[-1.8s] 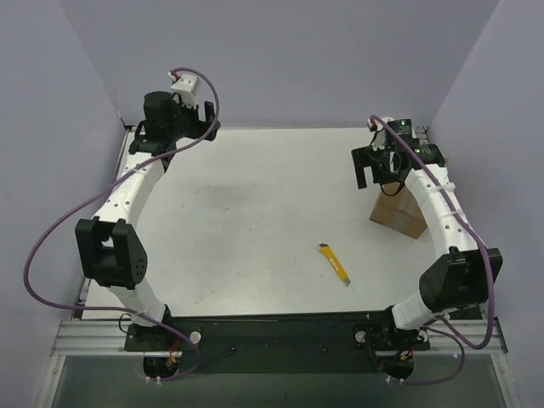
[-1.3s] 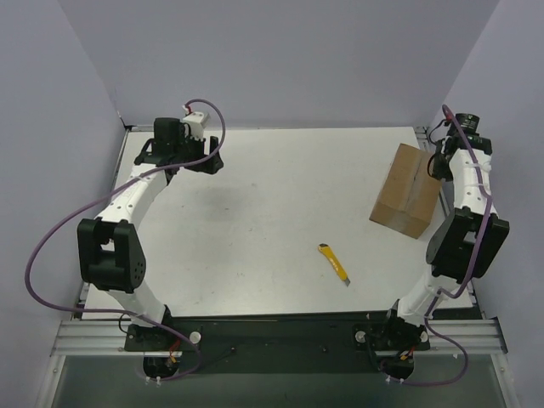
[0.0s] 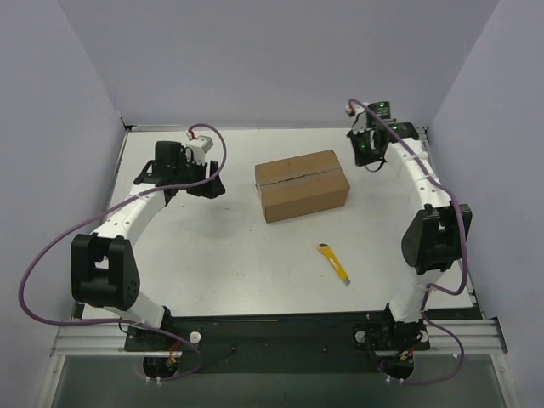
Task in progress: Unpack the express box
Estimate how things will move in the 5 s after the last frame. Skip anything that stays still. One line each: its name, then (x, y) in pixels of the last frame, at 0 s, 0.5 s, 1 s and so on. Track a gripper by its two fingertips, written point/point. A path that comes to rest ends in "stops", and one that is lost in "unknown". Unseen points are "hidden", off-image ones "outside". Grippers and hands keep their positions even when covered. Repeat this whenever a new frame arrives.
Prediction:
brown cardboard box: (302, 185) (302, 185) (285, 189) (276, 184) stops
yellow utility knife: (334, 264) (334, 264) (334, 264) (334, 264) (334, 264) (334, 264) (337, 264) (339, 260) (318, 204) (297, 147) (286, 137)
left gripper: (213, 198)/(225, 190) (222, 200)/(230, 196) (234, 177)/(242, 173) (224, 158)/(232, 151) (202, 158)/(212, 147) (192, 173)/(202, 161) (204, 181)/(215, 170) (217, 188)/(229, 176) (250, 171)/(254, 158) (284, 154)/(279, 141) (292, 158)/(289, 149)
right gripper: (357, 165)/(365, 165) (349, 181)/(356, 178) (329, 210)/(336, 208) (302, 218)/(309, 217) (314, 233)/(323, 228) (324, 251)/(333, 246) (327, 257)/(335, 253) (328, 259)/(334, 254) (310, 200)/(316, 199) (291, 141)/(297, 143) (281, 130)/(287, 133)

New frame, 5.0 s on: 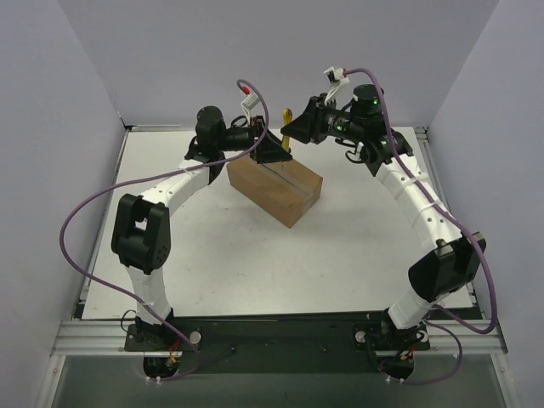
yellow utility knife: (286, 137) (288, 133) (272, 134) (269, 142) (270, 145) hidden hidden hidden (283, 142) (280, 140) (279, 139)
left gripper: (292, 158)/(289, 149) (297, 156)/(297, 150) (277, 152)/(280, 149) (270, 159)/(274, 154) (264, 164)/(270, 157) (268, 166)/(274, 156) (269, 165)/(274, 154) (270, 165)/(273, 151) (270, 165)/(273, 149) (272, 166)/(275, 155) (274, 164)/(276, 159)
right gripper: (280, 130)/(286, 133) (283, 128)/(289, 131) (310, 112)/(329, 125) (292, 119)/(307, 131) (280, 124)/(292, 134) (279, 122)/(287, 133) (280, 124)/(288, 133) (281, 127)/(288, 133) (282, 128)/(288, 133) (278, 125)/(284, 130) (291, 119)/(301, 113)

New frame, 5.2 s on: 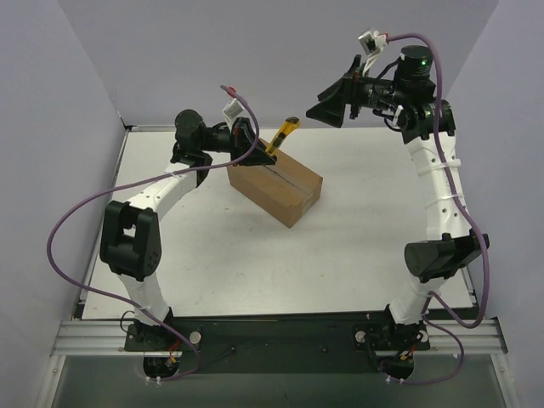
yellow utility knife: (280, 139) (265, 120) (247, 113) (264, 159) (273, 171) (276, 175) (277, 175) (278, 176) (279, 176) (281, 175) (305, 162)
left gripper: (275, 163)/(277, 158) (262, 146)/(263, 141) (241, 138)/(244, 133) (254, 182)/(256, 177) (264, 196)/(266, 191) (271, 202)/(273, 197) (272, 203)/(275, 197) (273, 204)/(276, 198) (274, 204)/(277, 198) (274, 201)/(276, 195) (256, 174)/(260, 165)
right gripper: (306, 114)/(319, 96) (301, 127)/(323, 145) (289, 116)/(316, 135) (278, 171)/(303, 175) (274, 187)/(292, 188) (271, 189)/(283, 190) (270, 189)/(279, 190) (269, 189)/(276, 190) (269, 186)/(275, 188) (271, 181)/(277, 184) (297, 163)/(303, 167)

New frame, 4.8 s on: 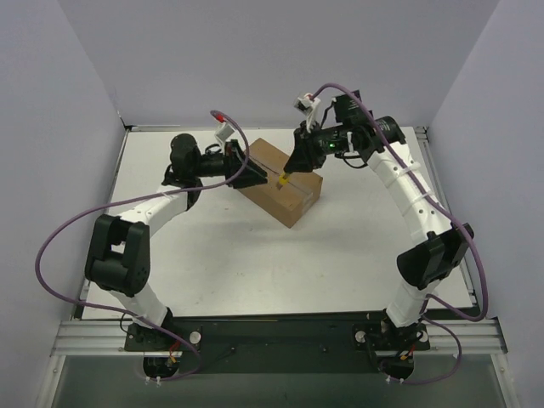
brown cardboard box: (275, 182) (275, 182) (275, 183) (291, 207) (302, 224) stops
yellow utility knife: (291, 169) (335, 145) (342, 145) (321, 158) (299, 167) (288, 172) (281, 177) stops
left gripper: (266, 182)/(267, 173) (233, 157)/(244, 146) (240, 167)/(251, 162) (254, 185)/(263, 181) (262, 197)/(270, 194) stops
right gripper: (284, 170)/(290, 173) (325, 149)/(332, 154) (331, 148)/(338, 154) (311, 163)/(318, 169) (292, 173)/(299, 179) (281, 178)/(288, 183) (273, 181)/(280, 187) stops

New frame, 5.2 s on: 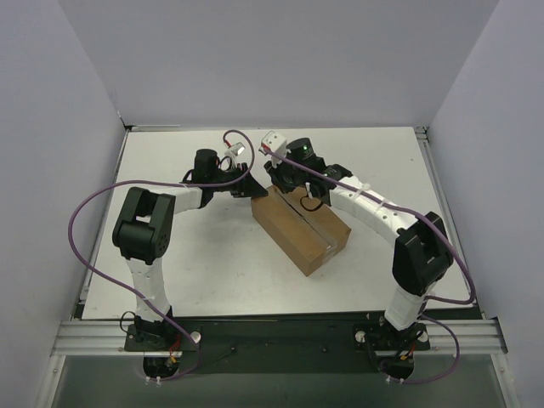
yellow utility knife: (280, 178) (288, 185) (295, 192) (304, 200) (311, 205) (315, 204) (312, 199) (304, 202) (306, 205) (311, 210) (317, 215)
right gripper: (273, 182)/(280, 188) (281, 190)/(287, 195) (288, 197)/(295, 203) (297, 205)/(304, 210) (305, 211)/(312, 216) (309, 210)/(315, 215) (305, 205)/(312, 210) (298, 207)/(305, 212) (300, 210)/(307, 215) (305, 215)/(312, 220) (312, 222)/(319, 226)

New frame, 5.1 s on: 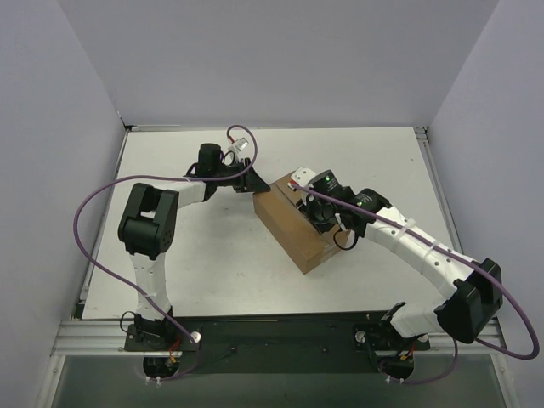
brown cardboard box: (301, 222) (301, 221) (300, 221) (300, 220) (300, 220) (290, 220) (273, 222) (264, 225) stops
yellow utility knife: (319, 216) (325, 221) (347, 225) (361, 226) (353, 225) (340, 211) (326, 180) (328, 160) (356, 173) (364, 183) (369, 189)
left gripper: (264, 192)/(271, 189) (264, 191)/(271, 188) (263, 190)/(271, 187) (251, 174)/(260, 170) (247, 167)/(256, 163) (241, 194)/(249, 190) (218, 213)/(227, 209) (213, 212)/(224, 206) (244, 189)/(254, 184) (267, 198)/(274, 196) (279, 202)/(285, 202)
right gripper: (314, 224)/(320, 228) (321, 229)/(328, 234) (343, 233)/(350, 236) (357, 234)/(365, 235) (349, 232)/(356, 232) (337, 217)/(344, 216) (321, 183)/(328, 184) (320, 159)/(327, 163) (350, 168)/(356, 174) (358, 179)/(364, 185) (363, 184)/(369, 190)

